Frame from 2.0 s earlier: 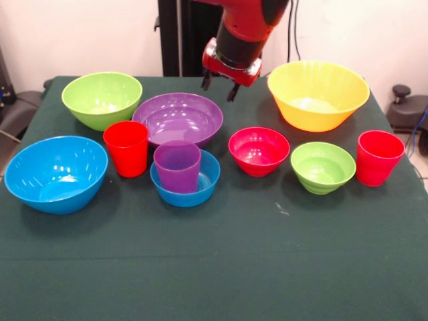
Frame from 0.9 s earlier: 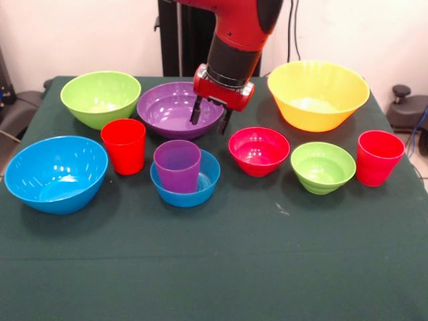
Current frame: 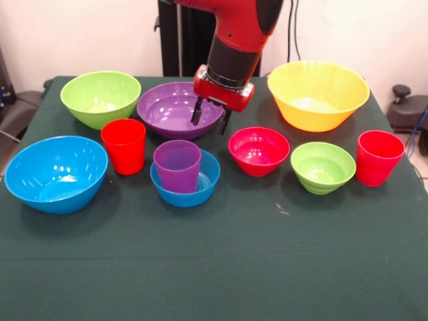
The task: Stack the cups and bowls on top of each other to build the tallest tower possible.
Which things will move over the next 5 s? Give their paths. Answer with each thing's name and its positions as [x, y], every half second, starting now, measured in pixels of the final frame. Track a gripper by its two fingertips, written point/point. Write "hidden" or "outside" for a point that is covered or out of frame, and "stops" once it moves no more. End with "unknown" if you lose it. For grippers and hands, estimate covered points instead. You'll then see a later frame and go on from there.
shallow purple bowl: [181, 110] [172, 112] [169, 113] [169, 114] [177, 105] [192, 94] [206, 122] stops
large green bowl: [101, 99] [92, 101] [89, 102] stops
small red bowl: [259, 151] [259, 151] [259, 151] [259, 151] [259, 151] [262, 153] [270, 160] stops
small green bowl: [323, 167] [323, 167] [323, 167] [323, 167] [323, 167] [326, 168] [332, 173] stops
gripper: [217, 133]/[201, 127] [207, 130]/[207, 130] [207, 130]/[207, 130] [204, 119]/[204, 119] [202, 71]/[202, 71] [202, 51]/[202, 51] [202, 51]/[202, 51] [207, 65]/[207, 65] [207, 89]/[207, 89] [212, 105]/[212, 105] [225, 120]/[208, 108]

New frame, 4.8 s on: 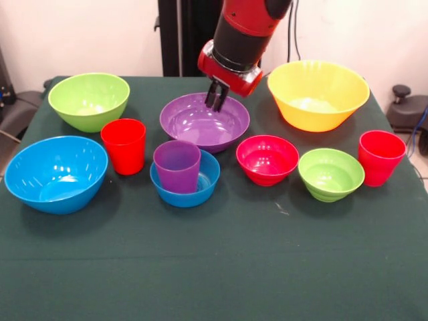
shallow purple bowl: [205, 122] [205, 122] [205, 122] [205, 122] [205, 122] [203, 122] [203, 121] [200, 118] [195, 113] [191, 105] [192, 82]
small red bowl: [267, 160] [267, 160] [267, 160] [267, 160] [267, 160] [256, 158] [252, 157] stops
gripper: [213, 109]/[213, 109] [226, 123]/[209, 111] [230, 128]/[213, 116] [231, 135]/[214, 124] [233, 145]/[217, 133] [232, 149]/[217, 137] [231, 150]/[217, 138] [229, 147]/[218, 137] [222, 135]/[221, 134] [220, 130]/[219, 129] [219, 104]/[219, 104]

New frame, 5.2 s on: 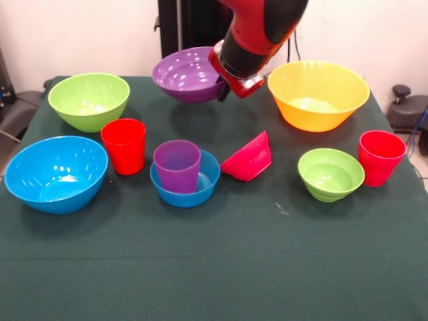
shallow purple bowl: [193, 74] [186, 75] [182, 69] [187, 56] [185, 63] [176, 72] [172, 77] [172, 86] [168, 99] [161, 114] [160, 124]
gripper: [218, 98]/[218, 98] [210, 100]/[210, 100] [207, 98]/[207, 98] [215, 85]/[215, 85] [217, 91]/[217, 91] [205, 102]/[205, 102] [200, 108]/[200, 108] [200, 116]/[200, 116] [199, 128]/[199, 128] [191, 144]/[191, 144] [193, 156]/[193, 156]

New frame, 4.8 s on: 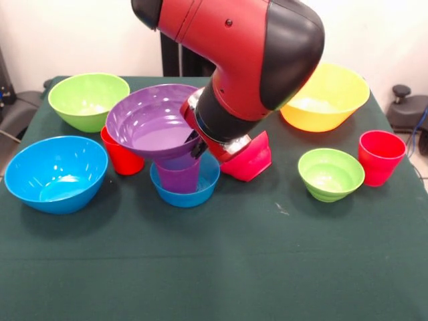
shallow purple bowl: [158, 122] [165, 128] [165, 128] [165, 129] [168, 129] [171, 130] [174, 130] [175, 130] [181, 132] stops
gripper: [190, 153]/[190, 153] [197, 160]/[197, 160] [197, 160]/[197, 160] [198, 160]/[198, 160] [200, 160]/[200, 160] [203, 161]/[203, 161] [206, 161]/[206, 161] [207, 161]/[207, 161] [217, 170]/[200, 150] stops

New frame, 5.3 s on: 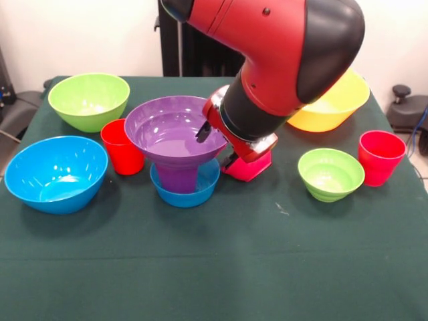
shallow purple bowl: [180, 132] [180, 132] [180, 132] [180, 132] [180, 132] [180, 132] [180, 132] [180, 132] [182, 131] [187, 129] [204, 128]
small red bowl: [249, 158] [249, 158] [249, 158] [249, 158] [249, 158] [249, 158] [249, 158] [249, 158] [249, 157] [249, 158] [259, 163]
gripper: [219, 165]/[202, 145] [221, 158]/[203, 137] [223, 148]/[204, 127] [202, 157]/[183, 136] [152, 174]/[134, 152] [131, 174]/[114, 153] [129, 176]/[113, 155] [124, 183]/[108, 163] [112, 183]/[96, 164] [110, 183]/[93, 165] [116, 185]/[99, 168]

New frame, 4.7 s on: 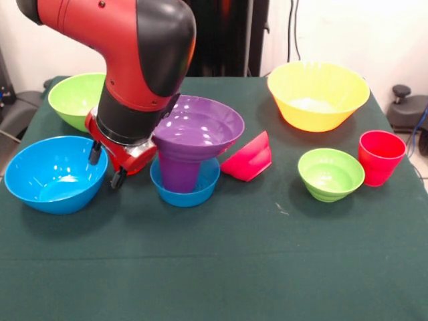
shallow purple bowl: [191, 128] [213, 128] [218, 127] stops
small red bowl: [249, 158] [265, 166] [269, 167] stops
gripper: [113, 185]/[97, 167] [115, 187]/[98, 170] [116, 191]/[98, 174] [122, 193]/[104, 177] [126, 190]/[108, 174] [152, 160]/[134, 145] [177, 135]/[159, 119] [186, 135]/[168, 120] [216, 164]/[199, 149] [216, 166]/[200, 151] [213, 163]/[197, 148]

